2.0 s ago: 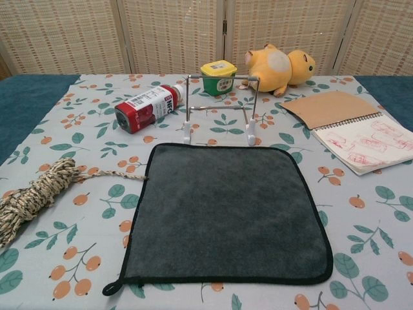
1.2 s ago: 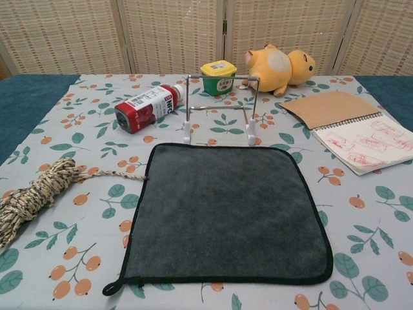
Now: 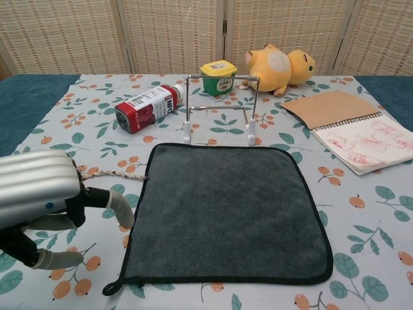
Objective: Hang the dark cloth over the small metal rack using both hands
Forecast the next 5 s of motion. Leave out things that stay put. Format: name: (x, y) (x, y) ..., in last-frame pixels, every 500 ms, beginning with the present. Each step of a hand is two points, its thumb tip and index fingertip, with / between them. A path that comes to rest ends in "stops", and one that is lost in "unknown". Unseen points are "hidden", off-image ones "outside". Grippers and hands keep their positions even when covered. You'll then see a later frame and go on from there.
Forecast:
dark grey cloth with blue underside: (225, 208) (225, 208) (225, 208) (225, 208) (225, 208) (226, 208) (226, 207) (226, 207) (226, 207) (226, 206) (228, 191)
left robot hand: (81, 258)/(128, 225) (112, 273)/(156, 247) (127, 280)/(168, 258) (140, 279)/(175, 260) (148, 274)/(171, 262) (157, 263)/(165, 260) (157, 262)/(165, 259) (157, 260)/(165, 257) (156, 258)/(164, 255) (154, 254)/(162, 250) (165, 209)/(171, 205)
right robot hand: outside (412, 257)/(406, 213) (412, 264)/(400, 221) (412, 264)/(403, 221) (412, 264)/(397, 221) (412, 264)/(381, 222) (367, 268)/(334, 233) (337, 271)/(309, 241) (321, 269)/(299, 245) (308, 259)/(298, 247) (301, 216)/(296, 210)

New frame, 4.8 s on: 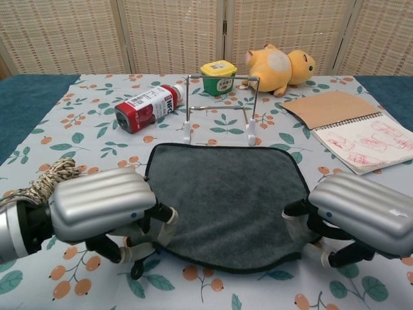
dark grey cloth with blue underside: (226, 203) (230, 175) (231, 132) (232, 95) (231, 84) (222, 79) (217, 77) (215, 79) (211, 78) (222, 97) (225, 101)
left robot hand: (155, 247)/(162, 243) (175, 166)/(182, 162) (188, 93)/(194, 87) (196, 29)/(202, 23) (187, 9)/(192, 4) (174, 5)/(179, 1) (169, 6)/(173, 3) (168, 12)/(171, 8) (160, 14)/(162, 9) (157, 32)/(158, 3) (128, 43)/(131, 5)
right robot hand: (305, 249)/(298, 241) (297, 179)/(293, 174) (294, 105)/(293, 97) (290, 43)/(292, 31) (284, 26)/(286, 16) (268, 23)/(270, 13) (265, 25)/(267, 15) (266, 33)/(268, 25) (262, 37)/(261, 26) (266, 49)/(270, 5) (301, 49)/(296, 8)

